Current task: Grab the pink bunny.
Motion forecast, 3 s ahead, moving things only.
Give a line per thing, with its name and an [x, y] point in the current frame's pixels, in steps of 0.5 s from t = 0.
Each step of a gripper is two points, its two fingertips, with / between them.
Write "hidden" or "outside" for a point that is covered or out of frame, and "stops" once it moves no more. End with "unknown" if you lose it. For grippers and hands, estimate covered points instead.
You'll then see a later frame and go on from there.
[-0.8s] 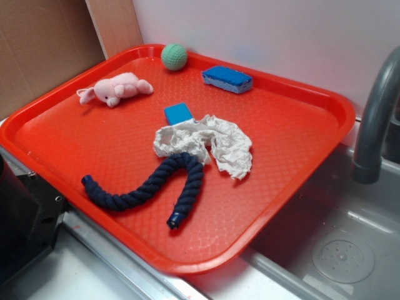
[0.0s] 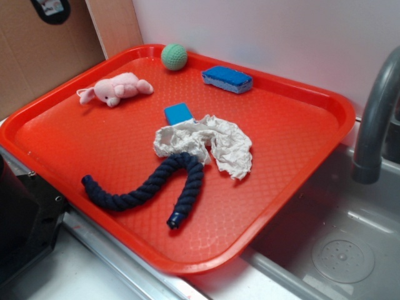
pink plush bunny: [116, 89] [116, 89] [116, 89] [110, 83] [83, 43] [47, 17] [24, 7]
robot's right gripper: outside/[64, 10] [107, 27]/[105, 48] [118, 56]/[117, 81] [125, 90]/[122, 110] [93, 41]/[93, 60] [60, 15]/[70, 26] [30, 7]/[48, 5]

